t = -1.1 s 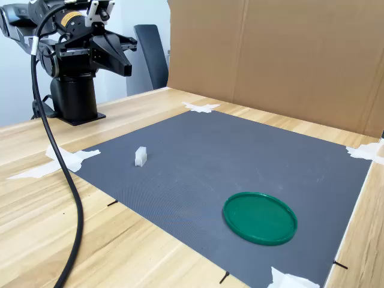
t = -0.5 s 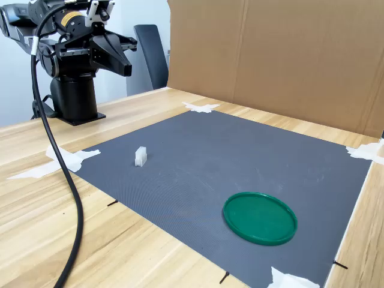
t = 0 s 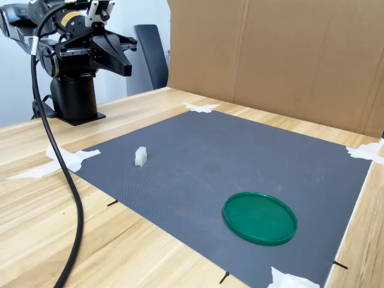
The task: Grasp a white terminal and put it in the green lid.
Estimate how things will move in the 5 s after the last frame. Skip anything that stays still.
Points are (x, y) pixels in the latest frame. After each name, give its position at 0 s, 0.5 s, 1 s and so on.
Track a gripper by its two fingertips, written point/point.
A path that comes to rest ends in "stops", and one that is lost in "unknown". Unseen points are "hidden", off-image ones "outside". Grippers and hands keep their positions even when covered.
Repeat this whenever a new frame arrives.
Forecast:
white terminal block: (141, 157) (141, 157) (141, 157) (141, 157) (141, 157) (141, 157) (141, 157) (141, 157) hidden (140, 155) (145, 146)
black robot gripper: (128, 71)/(130, 70) (128, 71)/(131, 71) (136, 91)/(138, 89) (131, 96)/(133, 94) (129, 104)/(134, 101) (130, 113)/(139, 109) (137, 125)/(139, 118) (138, 160)/(142, 151) (139, 164)/(142, 156) (138, 161)/(141, 156) (142, 152)/(146, 148)

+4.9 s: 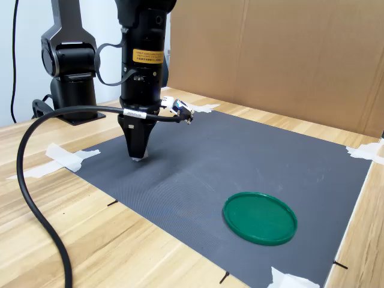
white terminal block: (140, 151) (167, 126) (224, 93) (259, 108) (258, 155) (252, 189) (250, 203) stops
black robot gripper: (136, 157)/(140, 153) (164, 131)/(168, 127) (220, 95)/(224, 92) (256, 110)/(259, 108) (255, 160)/(258, 155) (249, 196)/(253, 190) (250, 215)/(256, 203) (294, 173)/(295, 162) (267, 98)/(269, 92) (206, 23)/(209, 21) (151, 8)/(154, 8)

